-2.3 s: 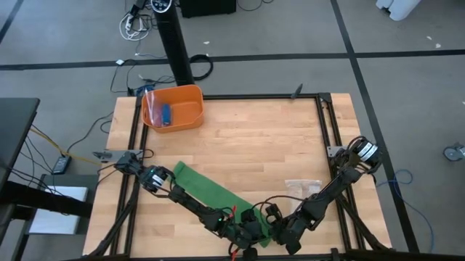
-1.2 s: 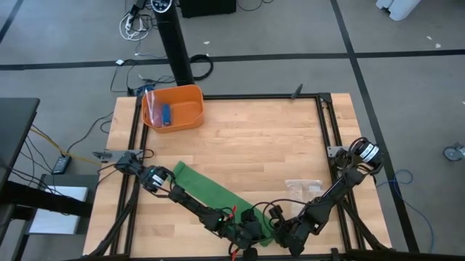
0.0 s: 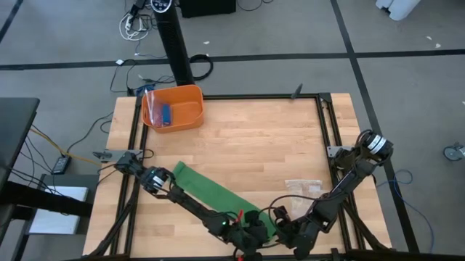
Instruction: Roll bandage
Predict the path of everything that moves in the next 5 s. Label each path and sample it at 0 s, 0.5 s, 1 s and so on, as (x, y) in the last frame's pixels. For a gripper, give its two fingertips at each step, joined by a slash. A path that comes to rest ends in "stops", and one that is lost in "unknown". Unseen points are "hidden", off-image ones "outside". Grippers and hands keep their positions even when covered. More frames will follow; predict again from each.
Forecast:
robot's left gripper: (269, 238)/(269, 241) (257, 232)/(257, 235) (236, 225)/(236, 226) (243, 245)/(243, 245) (248, 246)/(248, 246) (247, 246)/(247, 246) (249, 236)/(248, 236) (217, 194)/(217, 194) (209, 194)/(209, 195) (188, 194)/(189, 195) (166, 190)/(166, 190)
robot's right gripper: (276, 241)/(274, 236) (276, 241)/(274, 236) (271, 239)/(268, 234) (270, 238)/(267, 233) (272, 237)/(270, 232) (273, 235)/(271, 230) (274, 235)/(271, 230) (266, 227)/(265, 222) (253, 213)/(252, 210) (248, 204)/(247, 201) (248, 205)/(247, 201)

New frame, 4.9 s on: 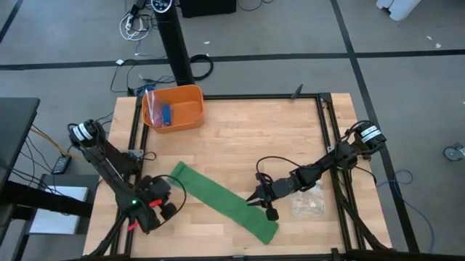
green bandage: (223, 202) (223, 202) (223, 202) (223, 202) (225, 201) (229, 201) (230, 197) (230, 196) (229, 195) (226, 190) (230, 177)
robot's left gripper: (170, 194)/(171, 195) (166, 183)/(167, 184) (166, 181)/(168, 183) (166, 179)/(169, 182) (171, 175)/(173, 177) (185, 168)/(185, 168) (190, 156)/(190, 156) (190, 157)/(190, 157) (189, 157)/(189, 157) (189, 158)/(189, 158) (202, 170)/(202, 170)
robot's right gripper: (248, 205)/(247, 201) (248, 205)/(247, 201) (248, 205)/(247, 201) (248, 205)/(247, 201) (248, 205)/(247, 201) (254, 210)/(253, 207) (278, 229)/(275, 226) (276, 233)/(272, 228) (274, 231)/(273, 230) (266, 214)/(266, 214) (253, 163)/(253, 163)

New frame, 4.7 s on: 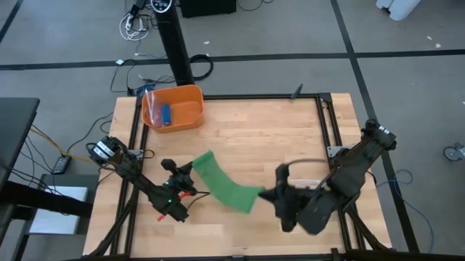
green bandage: (225, 187) (234, 170) (238, 158) (240, 147) (242, 148) (244, 158) (243, 170) (237, 192) (230, 215) (232, 206) (227, 189)
robot's left gripper: (193, 163)/(193, 163) (211, 178)/(211, 178) (220, 185)/(220, 185) (227, 196)/(227, 196) (236, 211)/(236, 211) (238, 222)/(238, 222) (230, 229)/(230, 229) (230, 232)/(230, 232) (229, 227)/(229, 227) (220, 202)/(220, 202) (210, 176)/(210, 176)
robot's right gripper: (259, 195)/(259, 195) (250, 147)/(250, 147) (245, 122)/(245, 122) (247, 96)/(247, 96) (238, 79)/(238, 79) (234, 80)/(234, 80) (238, 99)/(238, 98) (238, 114)/(240, 105) (250, 113)/(253, 101) (258, 156)/(256, 144) (253, 185)/(249, 173)

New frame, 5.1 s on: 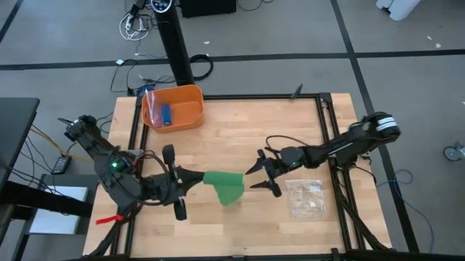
green bandage: (226, 186) (226, 180) (225, 174) (225, 170) (225, 172) (231, 171) (235, 165) (238, 142) (247, 142) (255, 142) (262, 148)
robot's left gripper: (209, 174)/(209, 174) (206, 162)/(206, 162) (206, 156)/(206, 156) (202, 150)/(202, 150) (192, 136)/(192, 136) (194, 143)/(194, 144) (202, 154)/(202, 154) (216, 160)/(216, 160) (230, 166)/(230, 166) (239, 160)/(239, 160) (254, 175)/(254, 175)
robot's right gripper: (250, 188)/(246, 175) (243, 201)/(238, 189) (236, 199)/(234, 189) (236, 199)/(236, 199) (251, 212)/(251, 212) (249, 200)/(249, 200) (250, 169)/(250, 169) (247, 134)/(247, 134) (246, 120)/(246, 120) (254, 130)/(254, 130) (251, 115)/(251, 115)

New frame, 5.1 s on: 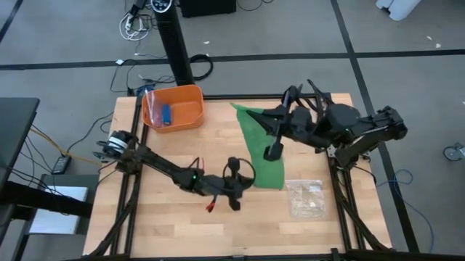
green bandage: (263, 149) (264, 159) (262, 172) (261, 190) (261, 209) (258, 211) (250, 190) (246, 176) (248, 169) (245, 163) (241, 163)
robot's left gripper: (256, 180)/(256, 180) (256, 205)/(256, 205) (250, 216)/(250, 216) (249, 217)/(249, 217) (249, 216)/(249, 216) (242, 206)/(242, 206) (230, 181)/(230, 181) (226, 169)/(226, 169) (226, 160)/(226, 160) (217, 140)/(217, 140) (206, 126)/(206, 126)
robot's right gripper: (248, 110)/(248, 110) (242, 102)/(242, 102) (239, 115)/(239, 115) (241, 136)/(241, 132) (241, 145)/(243, 135) (272, 161)/(271, 149) (274, 186)/(270, 173) (265, 190)/(262, 177) (254, 191)/(253, 182) (256, 197)/(256, 197) (254, 220)/(254, 220)

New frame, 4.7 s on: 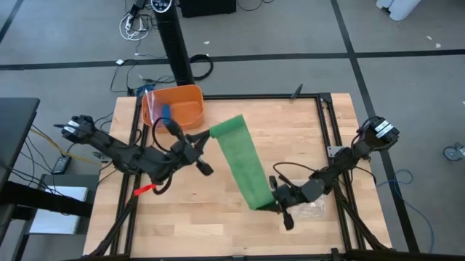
green bandage: (242, 161) (240, 164) (238, 167) (235, 170) (243, 159) (247, 155) (247, 155) (246, 154) (246, 157) (249, 186) (248, 217)
robot's left gripper: (213, 129)/(213, 129) (204, 128)/(204, 128) (215, 145)/(215, 145) (233, 163)/(233, 163) (236, 169)/(236, 169) (237, 179)/(237, 180) (236, 189)/(236, 189) (236, 192)/(236, 192) (236, 195)/(236, 195) (237, 202)/(237, 202) (236, 204)/(236, 204)
robot's right gripper: (257, 209)/(257, 209) (252, 223)/(252, 223) (238, 206)/(238, 206) (228, 172)/(228, 172) (234, 152)/(234, 152) (233, 128)/(233, 128) (234, 122)/(234, 121) (233, 118)/(236, 111) (234, 119)/(237, 113) (239, 133)/(241, 127) (248, 148)/(248, 139)

